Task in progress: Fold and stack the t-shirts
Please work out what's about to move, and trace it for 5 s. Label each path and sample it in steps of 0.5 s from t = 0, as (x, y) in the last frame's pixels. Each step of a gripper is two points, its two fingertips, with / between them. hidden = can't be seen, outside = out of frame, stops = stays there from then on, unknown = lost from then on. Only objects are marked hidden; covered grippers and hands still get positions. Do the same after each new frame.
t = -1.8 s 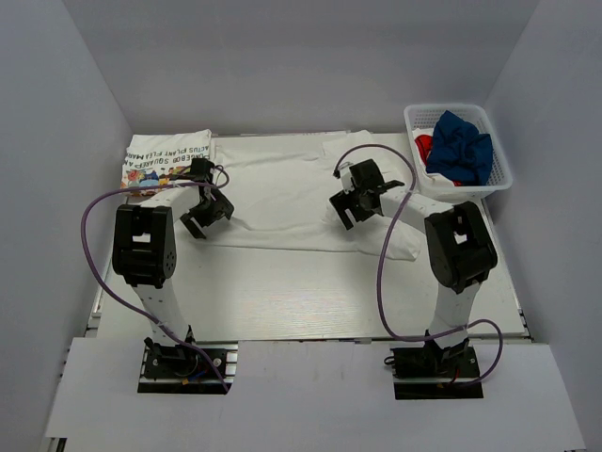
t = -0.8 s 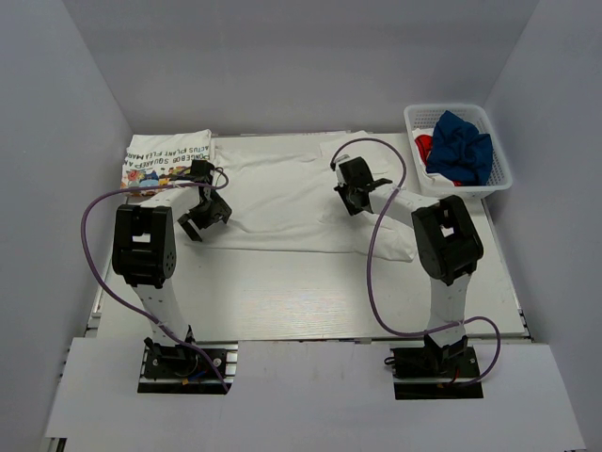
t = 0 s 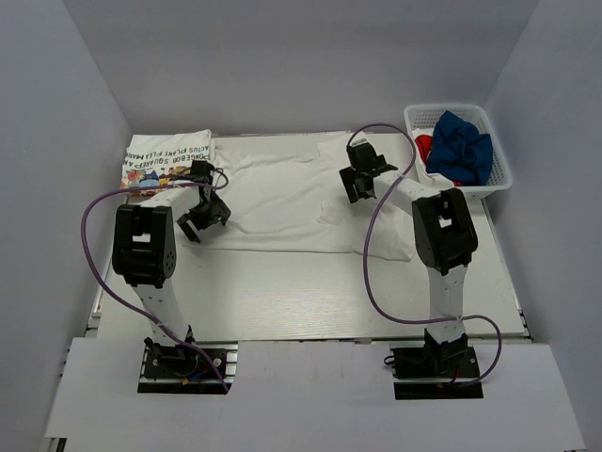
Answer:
white t-shirt with dark print: (306, 196) (306, 198) (307, 213) (309, 247) (309, 250) stops
robot's left gripper: (198, 240)/(221, 225) (199, 241)/(222, 226) (199, 253)/(222, 236) (198, 305)/(222, 284) (196, 207)/(219, 189) (197, 196)/(218, 186) (200, 208)/(216, 200) (198, 206)/(215, 197) (208, 202)/(208, 202) (207, 203)/(207, 203) (207, 210)/(207, 210)
robot's right gripper: (359, 195)/(384, 186) (337, 212)/(362, 207) (352, 239)/(378, 240) (368, 273)/(396, 277) (362, 204)/(391, 208) (365, 192)/(394, 195) (369, 192)/(398, 195) (365, 185)/(392, 185) (357, 170)/(384, 171) (352, 168)/(371, 168) (366, 182)/(366, 182)

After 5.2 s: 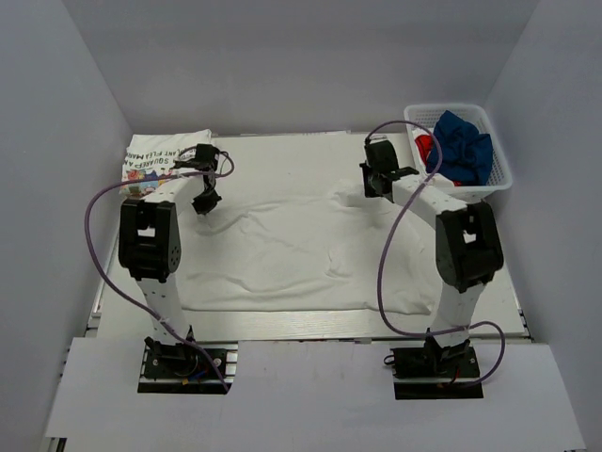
white t-shirt with dark print: (309, 252) (307, 261) (307, 270) (307, 271) (307, 271) (307, 271) (307, 270) (307, 265) (306, 246) stops
robot's left gripper: (205, 213)/(205, 213) (204, 226)/(204, 226) (201, 245)/(201, 245) (183, 280)/(206, 258) (200, 253)/(223, 233) (195, 285)/(220, 267) (192, 258)/(217, 240) (206, 275)/(232, 262) (224, 297)/(255, 288) (246, 288)/(278, 291) (257, 299)/(287, 307)
robot's right gripper: (374, 190)/(374, 190) (396, 210)/(396, 210) (405, 240)/(405, 240) (390, 269)/(420, 279) (367, 247)/(394, 253) (366, 249)/(393, 255) (363, 252)/(389, 257) (351, 237)/(377, 244) (326, 182)/(349, 186) (338, 183)/(364, 186) (335, 207)/(360, 209)

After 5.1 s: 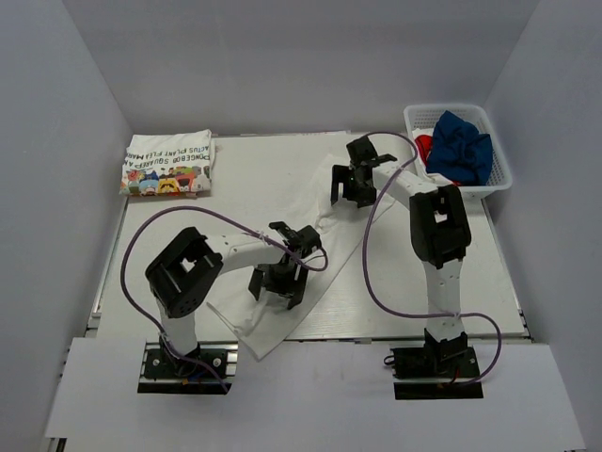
white t-shirt with dark print: (306, 243) (321, 233) (325, 231) (325, 231) (325, 231) (325, 231) (324, 232) (324, 225) (325, 206) (325, 196) (325, 193)
robot's left gripper: (260, 300)/(290, 308) (311, 287)/(341, 289) (304, 261)/(336, 264) (258, 300)/(289, 300) (283, 302)/(287, 303) (285, 315)/(285, 315) (281, 320)/(281, 320) (289, 295)/(289, 295) (291, 235)/(291, 235) (295, 202)/(295, 202) (292, 192)/(302, 190)
robot's right gripper: (333, 203)/(358, 206) (323, 165)/(345, 170) (332, 137)/(355, 140) (349, 248)/(373, 253) (339, 297)/(365, 298) (339, 328)/(368, 321) (343, 329)/(360, 325) (345, 306)/(345, 306) (347, 242)/(347, 242) (349, 208)/(349, 208) (342, 201)/(354, 203)

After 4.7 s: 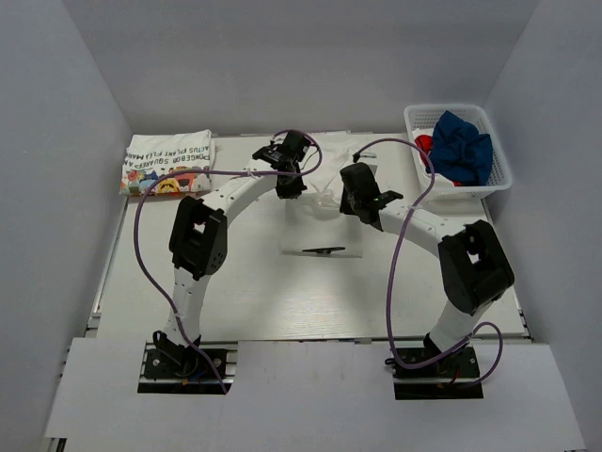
white t-shirt with dark print: (325, 194) (325, 193) (325, 193) (325, 192) (325, 192) (325, 192) (325, 192) (323, 194) (326, 205) (331, 212) (332, 213)
robot's left gripper: (295, 196)/(295, 196) (282, 190)/(308, 183) (263, 218)/(290, 210) (253, 238)/(282, 230) (256, 238)/(284, 231) (270, 247)/(285, 243) (287, 240)/(287, 240) (286, 243)/(286, 243) (284, 254)/(284, 254) (295, 223)/(295, 223) (301, 194)/(301, 194)
robot's right gripper: (348, 203)/(348, 203) (333, 195)/(359, 199) (326, 210)/(351, 212) (308, 191)/(332, 193) (335, 195)/(361, 198) (346, 238)/(372, 244) (345, 243)/(368, 250) (356, 250)/(356, 250) (360, 246)/(360, 246) (379, 230)/(379, 230) (384, 203)/(384, 203)

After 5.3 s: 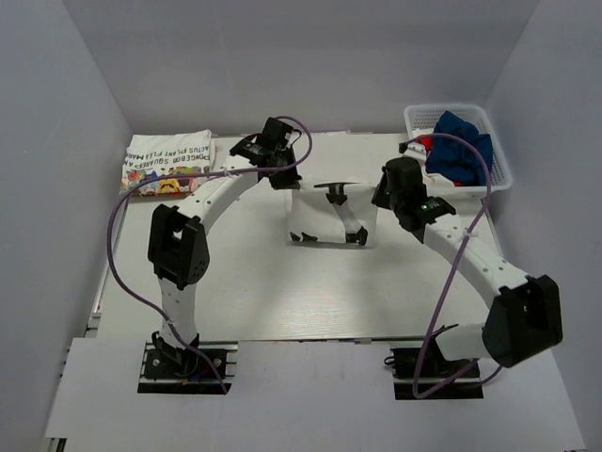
white t-shirt with dark print: (332, 214) (327, 206) (325, 205) (325, 205) (322, 204) (295, 192) (234, 163) (195, 141) (187, 136) (191, 131) (190, 132)
robot's left gripper: (297, 186)/(297, 186) (295, 174)/(299, 173) (284, 167)/(307, 158) (281, 195)/(307, 192) (291, 200)/(304, 200) (271, 183)/(271, 183) (214, 143)/(214, 143) (179, 108)/(179, 108) (170, 110)/(170, 110) (178, 100)/(178, 100) (179, 107)/(179, 107)
robot's right gripper: (379, 191)/(379, 191) (371, 178)/(371, 178) (349, 165)/(372, 172) (354, 193)/(377, 200) (361, 193)/(385, 200) (372, 196)/(398, 203) (377, 199)/(403, 206) (370, 206)/(396, 213) (365, 199)/(390, 207) stops

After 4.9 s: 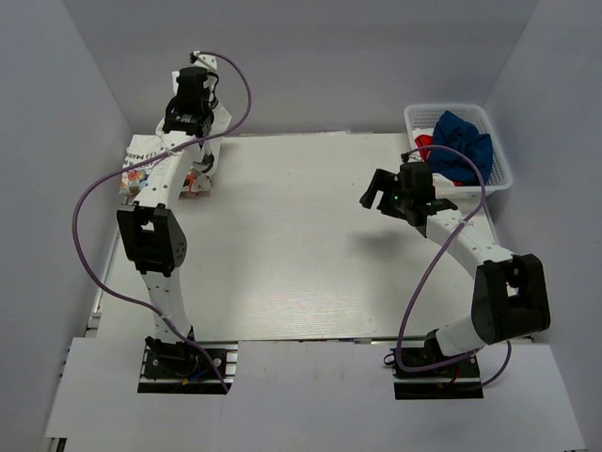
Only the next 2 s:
white t-shirt with dark print: (193, 130) (181, 139) (172, 149) (165, 154) (165, 154)
robot's left gripper: (181, 104)/(181, 104) (157, 118)/(157, 118) (147, 127)/(148, 127) (116, 124)/(144, 122) (167, 144)/(199, 134)
robot's right gripper: (362, 199)/(387, 207) (362, 189)/(389, 196) (368, 198)/(396, 202) (373, 197)/(401, 202) (372, 213)/(400, 218)

